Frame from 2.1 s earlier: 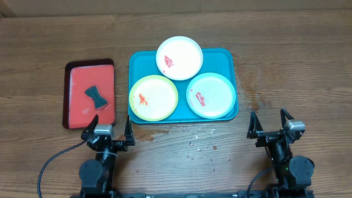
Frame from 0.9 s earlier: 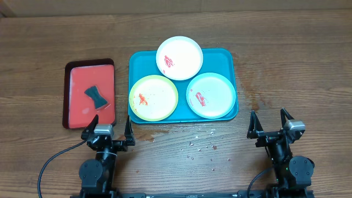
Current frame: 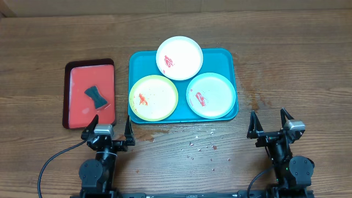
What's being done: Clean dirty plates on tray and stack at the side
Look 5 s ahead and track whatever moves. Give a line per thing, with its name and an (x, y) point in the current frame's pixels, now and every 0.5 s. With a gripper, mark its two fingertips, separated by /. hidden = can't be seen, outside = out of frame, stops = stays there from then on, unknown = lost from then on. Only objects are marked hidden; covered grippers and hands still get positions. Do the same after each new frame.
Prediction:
robot's left gripper: (98, 116)/(128, 117) (98, 116)/(128, 117) (98, 116)/(128, 117) (98, 116)/(128, 117) (98, 116)/(128, 117) (98, 116)/(128, 117) (98, 116)/(128, 117) (101, 108)/(135, 119) (88, 76)/(127, 87) (90, 56)/(123, 56) (78, 80)/(102, 64)

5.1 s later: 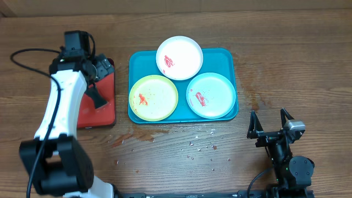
dark green and pink sponge: (96, 97) (96, 97) (96, 97) (96, 97) (96, 97) (96, 97) (95, 95) (92, 90) (84, 73) (81, 68) (80, 73)
robot's left gripper: (81, 83)/(104, 68) (82, 97)/(101, 82) (82, 96)/(95, 83) (90, 96)/(93, 92) (90, 111)/(107, 94) (95, 106)/(106, 95) (91, 99)/(100, 91) (92, 92)/(92, 92) (80, 68)/(80, 68) (84, 78)/(84, 78) (85, 87)/(85, 87)

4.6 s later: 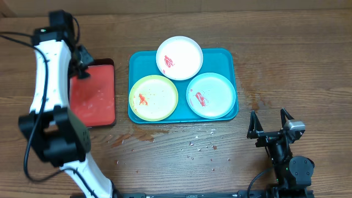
dark green and pink sponge: (80, 68) (80, 74) (110, 80) (142, 84) (156, 91) (158, 94) stops
robot's left gripper: (78, 68)/(79, 68) (86, 92)/(86, 92) (102, 70)/(102, 70) (151, 84)/(151, 84) (155, 91)/(159, 90) (138, 92)/(162, 85) (106, 66)/(131, 52) stops
robot's right gripper: (253, 112)/(283, 109) (253, 112)/(283, 109) (253, 112)/(283, 109) (253, 112)/(283, 109) (253, 112)/(283, 109) (253, 112)/(283, 110) (258, 108)/(289, 101) (283, 115)/(334, 102) (232, 46)/(258, 26) (190, 56)/(209, 57) (174, 81)/(186, 80)

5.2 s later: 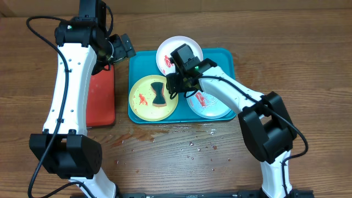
dark green and pink sponge: (158, 94) (158, 94) (158, 94) (158, 94) (158, 94) (158, 94) (156, 94) (143, 94) (148, 90) (147, 95) (133, 90)
robot's left gripper: (106, 67)/(131, 54) (112, 76)/(130, 67) (135, 85)/(145, 80) (152, 90)/(160, 87) (151, 89)/(161, 85) (151, 92)/(160, 89) (155, 92)/(155, 92) (137, 92)/(137, 92) (146, 84)/(146, 84) (143, 97)/(143, 97) (127, 85)/(127, 85)
robot's right gripper: (172, 89)/(184, 88) (175, 91)/(184, 89) (177, 91)/(181, 90) (177, 92)/(182, 91) stops

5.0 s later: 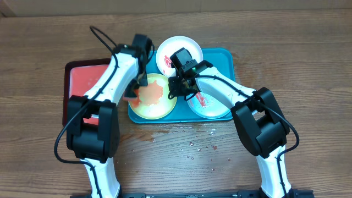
dark green and pink sponge: (133, 90) (111, 71) (75, 83) stops
yellow plate: (152, 96) (153, 93) (147, 65) (156, 64) (161, 63) (180, 48) (240, 40) (257, 60) (261, 64) stops
robot's left gripper: (127, 85)/(127, 85) (105, 68)/(105, 68) (71, 82)/(71, 82) stops
robot's right gripper: (180, 93)/(180, 93) (180, 88)/(180, 88) (168, 55)/(168, 55) (167, 44)/(167, 44) (179, 58)/(179, 58) (206, 48)/(206, 48) (283, 58)/(283, 58) (276, 65)/(287, 73) (212, 50)/(224, 53) (201, 47)/(215, 49) (197, 56)/(201, 57)

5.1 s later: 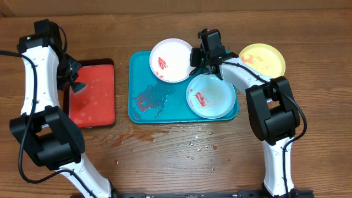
dark green and pink sponge: (75, 83) (75, 83) (78, 81) (100, 74) (144, 71) (158, 76) (149, 80) (145, 78) (152, 73) (145, 75) (133, 73)
white plate: (173, 61) (159, 69) (153, 75) (152, 77) stops
robot's left gripper: (70, 82)/(70, 82) (70, 82)/(70, 82) (71, 81)/(71, 81) (99, 69)/(99, 69) (151, 68)/(151, 68) (155, 73)/(155, 73) (145, 79)/(145, 78) (140, 70)/(140, 70) (152, 71)/(152, 71) (138, 75)/(139, 75) (124, 64)/(124, 64)
robot's right gripper: (196, 59)/(200, 59) (180, 77)/(183, 77) (182, 69)/(187, 68) (179, 74)/(179, 74) stops

